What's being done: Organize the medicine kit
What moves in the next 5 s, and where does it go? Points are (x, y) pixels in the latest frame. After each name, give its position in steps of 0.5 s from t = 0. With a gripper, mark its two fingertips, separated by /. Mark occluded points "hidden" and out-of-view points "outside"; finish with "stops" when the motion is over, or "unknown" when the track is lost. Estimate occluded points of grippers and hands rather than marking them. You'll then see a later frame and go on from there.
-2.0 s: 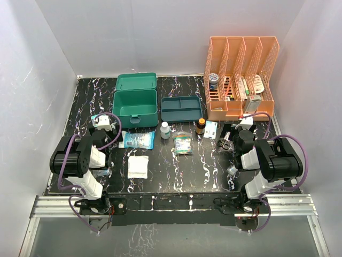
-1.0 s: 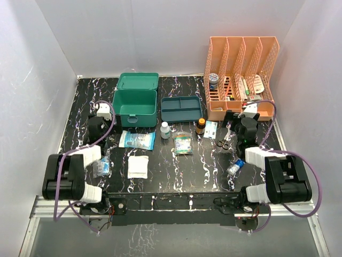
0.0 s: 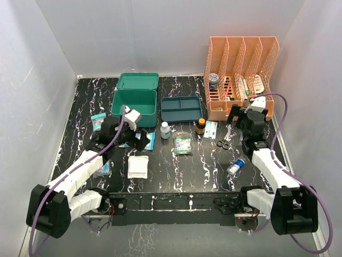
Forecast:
white bottle with green label: (165, 130) (165, 130) (165, 130) (165, 130) (165, 130) (165, 130) (166, 130) (166, 130) (166, 123) (164, 105) hidden
robot's left gripper: (136, 130)/(150, 140) (157, 135)/(167, 147) (160, 132)/(170, 144) (160, 128)/(172, 139) (161, 125)/(173, 136) (162, 125)/(174, 135) (165, 123)/(174, 131) (167, 124)/(173, 129) (173, 126)/(178, 132) (175, 107)/(180, 115) (148, 100)/(150, 107)

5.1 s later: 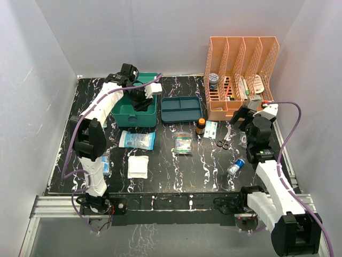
robot's left gripper: (146, 103)/(147, 110) (141, 101)/(141, 109) (140, 104)/(139, 111) (142, 102)/(141, 109) (141, 104)/(140, 111) (142, 107)/(141, 116) (144, 96)/(143, 106) (147, 84)/(151, 97) (188, 119)/(195, 134) (197, 120)/(205, 134) (201, 122)/(210, 136)
robot's right gripper: (236, 111)/(255, 119) (237, 114)/(256, 123) (239, 115)/(257, 124) (240, 116)/(257, 125) (240, 117)/(257, 126) (242, 116)/(260, 126) (242, 117)/(259, 127) (241, 118)/(259, 128) (250, 93)/(271, 102) (256, 83)/(279, 92) (247, 89)/(270, 96)

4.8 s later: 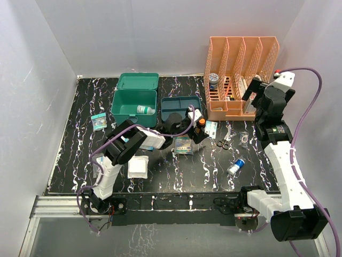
amber bottle with orange cap: (200, 126) (201, 126) (201, 126) (200, 126) (192, 105) hidden hidden hidden hidden hidden hidden
robot's left gripper: (201, 121)/(209, 135) (202, 120)/(212, 134) (205, 120)/(213, 130) (207, 122)/(211, 128) (201, 109)/(204, 116) (157, 93)/(158, 100) (143, 105)/(141, 112) (140, 104)/(138, 111) (145, 109)/(143, 115) (144, 110)/(142, 116) (144, 109)/(142, 119)
robot's right gripper: (252, 88)/(275, 96) (240, 92)/(263, 96) (239, 95)/(262, 98) (238, 94)/(261, 97) (236, 91)/(257, 96) (241, 94)/(262, 102) (248, 99)/(269, 108) (251, 105)/(271, 115) (254, 111)/(275, 122) stops

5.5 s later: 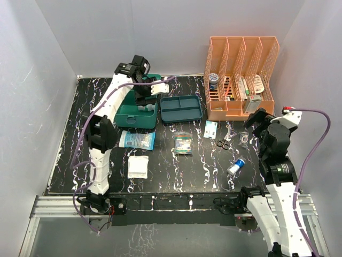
clear bag of adhesive bandages: (183, 143) (183, 143) (183, 143) (183, 143) (183, 143) (183, 143) (183, 143) (184, 143) (184, 142) (176, 112) (143, 78)
robot's left gripper: (146, 94)/(146, 106) (128, 73)/(140, 85) (123, 81)/(138, 88) (142, 94)/(154, 104) (168, 103)/(179, 113) (178, 120)/(194, 125) (172, 132)/(188, 135) (174, 143)/(189, 145) (183, 143)/(185, 143) (186, 115)/(188, 116) (129, 71)/(131, 72)
robot's right gripper: (252, 114)/(272, 124) (244, 118)/(266, 125) (240, 115)/(261, 122) (240, 115)/(260, 123) (242, 114)/(262, 123) (245, 115)/(266, 125) (246, 123)/(267, 133) (247, 123)/(268, 133) (247, 123)/(268, 133) (245, 121)/(265, 130) (240, 115)/(259, 125)

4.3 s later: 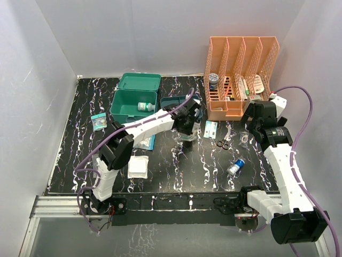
clear bag of adhesive bandages: (189, 132) (150, 73) (131, 90) (130, 96) (129, 103) (129, 108) stops
robot's left gripper: (187, 132)/(188, 133) (147, 76)/(149, 76) (129, 92)/(130, 92) (123, 104)/(125, 104) (121, 106)/(123, 107) (118, 101)/(125, 103) (128, 104)/(133, 120) (140, 129)/(138, 147) (143, 131)/(139, 148) (142, 137)/(140, 151) (141, 143)/(141, 146)
robot's right gripper: (246, 122)/(267, 132) (241, 116)/(261, 126) (238, 113)/(256, 123) (238, 114)/(256, 123) (238, 114)/(257, 123) (239, 114)/(258, 124) (238, 114)/(257, 123) (239, 111)/(259, 120) (243, 111)/(264, 120) stops

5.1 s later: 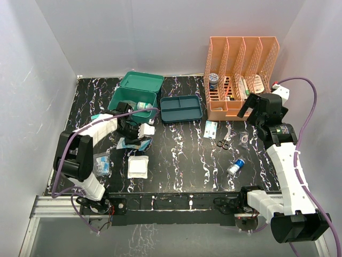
long blue and white packet: (134, 143) (134, 112) (133, 101) (130, 101) (127, 102) stops
robot's left gripper: (141, 143)/(141, 145) (142, 108)/(142, 109) (141, 94)/(142, 94) (133, 98)/(134, 98) (127, 97)/(128, 98) (126, 98)/(128, 98) (123, 99)/(131, 102) (120, 91)/(133, 97) (115, 85)/(130, 90) (100, 85)/(115, 88) (108, 92)/(116, 94)
robot's right gripper: (244, 110)/(265, 120) (241, 112)/(261, 122) (239, 110)/(259, 120) (242, 111)/(262, 121) (242, 112)/(261, 122) (242, 111)/(262, 122) (243, 111)/(262, 122) (242, 112)/(262, 123) (239, 120)/(259, 130) (237, 126)/(256, 136) (237, 126)/(256, 135)

